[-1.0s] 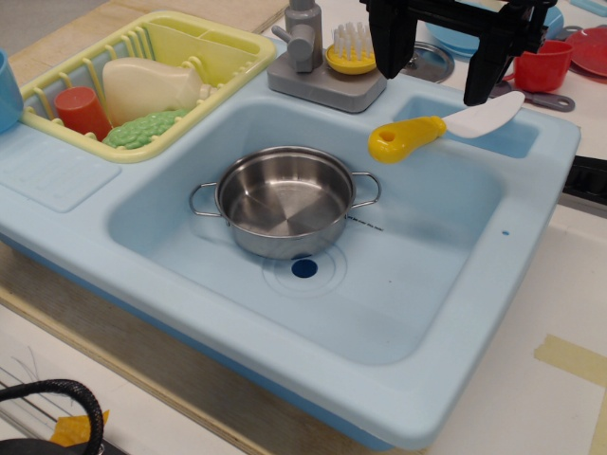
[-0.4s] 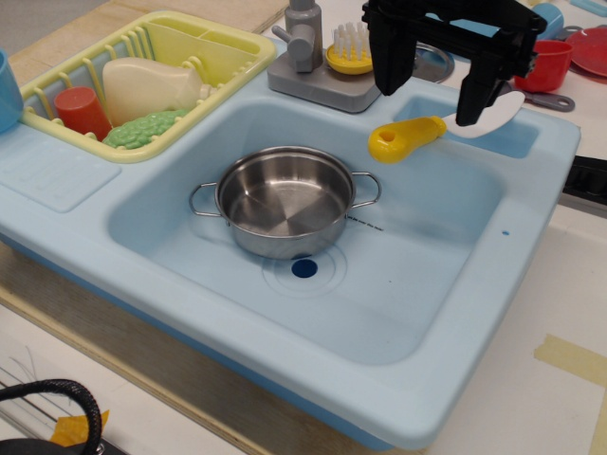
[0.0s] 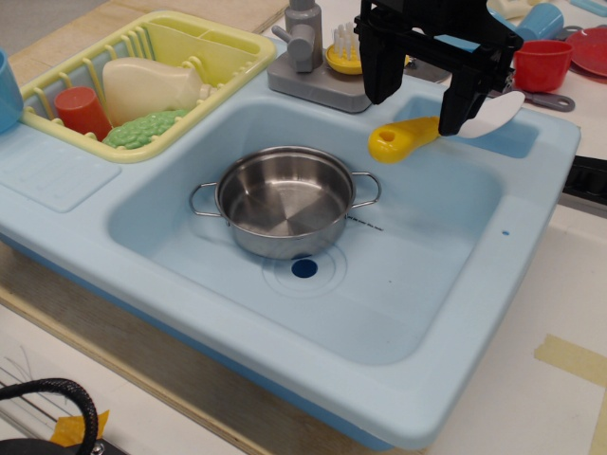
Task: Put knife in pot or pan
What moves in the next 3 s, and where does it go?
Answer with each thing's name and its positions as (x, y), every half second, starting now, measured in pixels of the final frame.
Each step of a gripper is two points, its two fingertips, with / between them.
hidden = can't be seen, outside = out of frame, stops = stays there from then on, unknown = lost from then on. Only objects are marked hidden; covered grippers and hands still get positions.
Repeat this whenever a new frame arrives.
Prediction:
yellow-handled toy knife: (445, 126) (445, 126) (430, 127) (406, 140) (366, 125) (317, 145) (319, 183)
black robot gripper: (377, 102)/(447, 135) (379, 113)/(441, 143) (388, 135)/(422, 153) (364, 149)/(395, 167) (320, 138)/(341, 156) (271, 155)/(286, 174) (252, 156)/(274, 183)

